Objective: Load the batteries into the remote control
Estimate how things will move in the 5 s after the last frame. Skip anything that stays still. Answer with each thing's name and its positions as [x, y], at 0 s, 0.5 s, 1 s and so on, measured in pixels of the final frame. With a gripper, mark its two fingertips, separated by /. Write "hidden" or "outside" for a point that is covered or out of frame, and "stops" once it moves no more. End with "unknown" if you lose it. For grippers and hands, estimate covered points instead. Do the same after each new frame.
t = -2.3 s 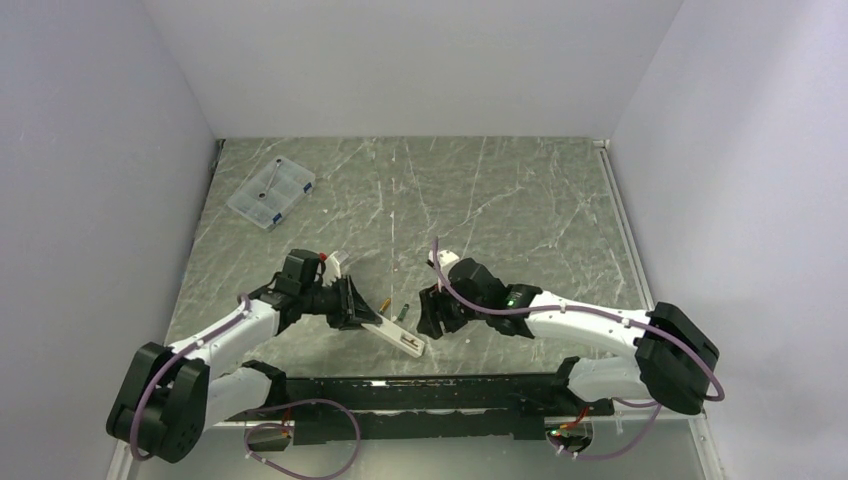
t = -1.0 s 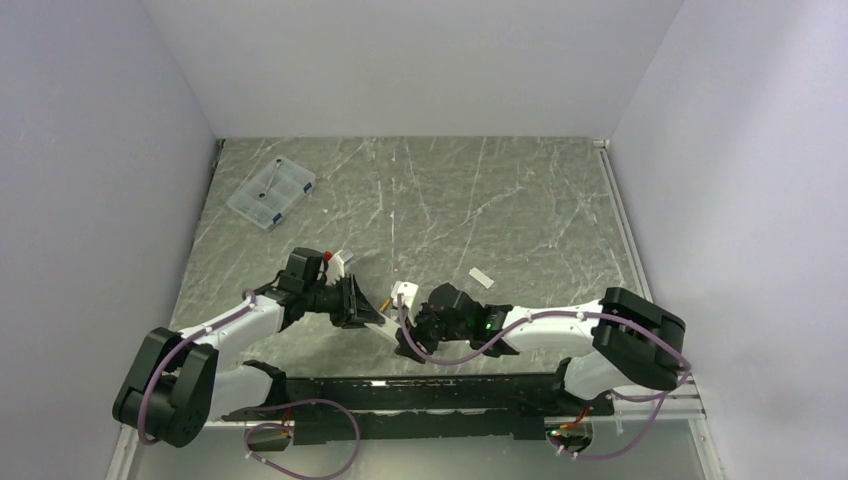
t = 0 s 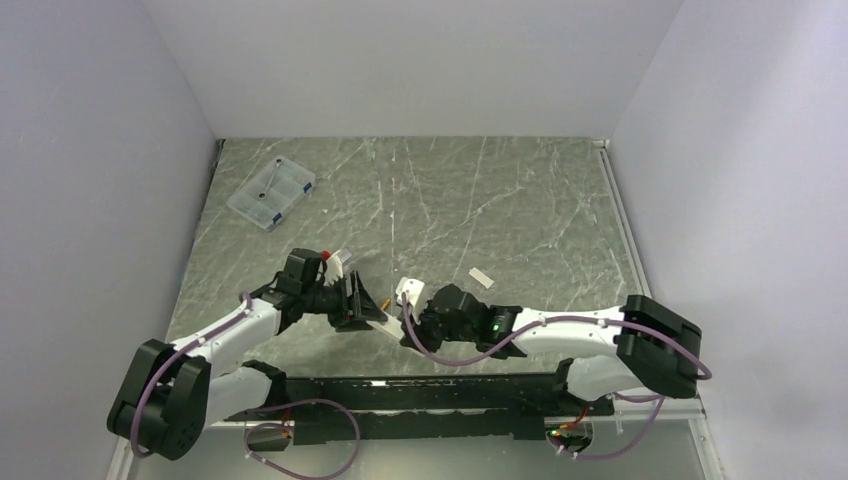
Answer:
white remote control: [399, 331] [415, 330] [426, 318] stops
robot's left gripper: [372, 326]/[386, 317] [367, 310]/[389, 298] [361, 310]/[384, 300] [358, 305]/[382, 297] [357, 307]/[381, 299] [357, 306]/[381, 298] [356, 305]/[381, 298] [356, 305]/[381, 298] [356, 307]/[380, 300] [352, 300]/[377, 296] [348, 291]/[373, 293]
robot's right gripper: [401, 340]/[406, 329] [417, 340]/[423, 330] [425, 325]/[435, 319] [421, 312]/[433, 310] [425, 311]/[437, 312] [424, 314]/[437, 315] [423, 313]/[435, 315] [422, 313]/[438, 316] [418, 308]/[436, 311] [405, 300]/[420, 303] [399, 306]/[413, 309]

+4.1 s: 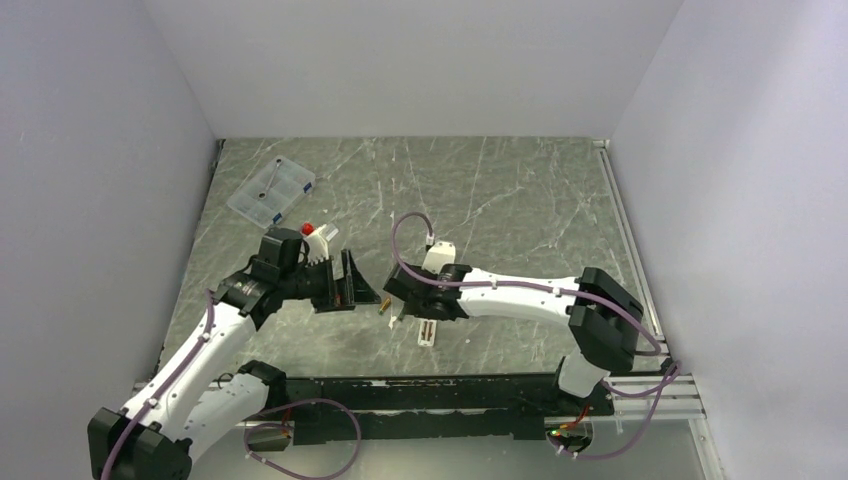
dark green battery: [403, 313] [403, 313] [403, 313] [403, 313] hidden hidden hidden hidden hidden hidden [429, 326]
robot's left gripper: [355, 305]/[379, 299] [350, 296]/[375, 294] [347, 291]/[373, 293] stops
robot's right gripper: [414, 304]/[433, 307] [401, 300]/[415, 303] [400, 306]/[412, 308] [401, 308]/[411, 310] [405, 309]/[406, 309] [407, 303]/[407, 303] [427, 316]/[427, 316] stops

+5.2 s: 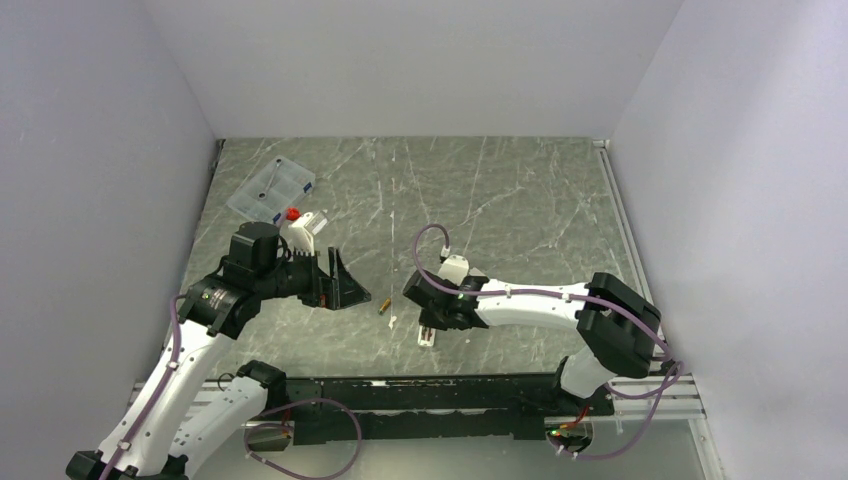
robot's left gripper: [345, 290]/[370, 294] [345, 290]/[370, 294] [345, 290]/[370, 294] [348, 294]/[372, 296] [350, 301]/[374, 300] [350, 309]/[373, 304] [351, 316]/[375, 306] [353, 324]/[377, 308] [359, 326]/[381, 308] [369, 321]/[389, 301] [381, 327]/[399, 307]
robot's right gripper: [426, 319]/[427, 319] [425, 319]/[429, 320] [422, 319]/[430, 321] [424, 310]/[434, 311] [454, 338]/[454, 338] [442, 343]/[442, 343] [432, 340]/[432, 340] [421, 337]/[422, 337] [415, 336]/[415, 336] [414, 331]/[415, 331] [424, 321]/[428, 320]

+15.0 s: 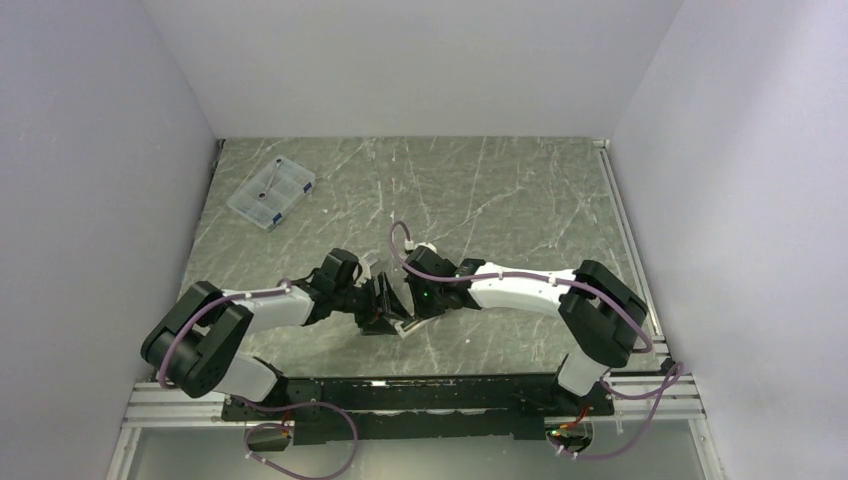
dark green battery: [415, 322] [415, 322] [415, 322] [414, 322] [414, 322] [415, 325] [416, 326] hidden hidden hidden [441, 318]
robot's left gripper: [396, 331]/[411, 319] [396, 331]/[412, 320] [395, 330]/[411, 319] [392, 322]/[409, 312] [394, 309]/[412, 301] [399, 315]/[412, 310] [409, 327]/[421, 325] [421, 342]/[434, 341] [433, 341]/[447, 340] [439, 330]/[457, 330] [414, 310]/[439, 312]
robot's right gripper: [416, 317]/[417, 316] [415, 317]/[416, 317] [415, 318]/[417, 317] [416, 305]/[419, 305] [438, 321]/[441, 320] [444, 320]/[445, 320] [442, 318]/[442, 318] [439, 317]/[439, 317] [443, 310]/[443, 310] [456, 294]/[459, 293] [458, 290]/[463, 289]

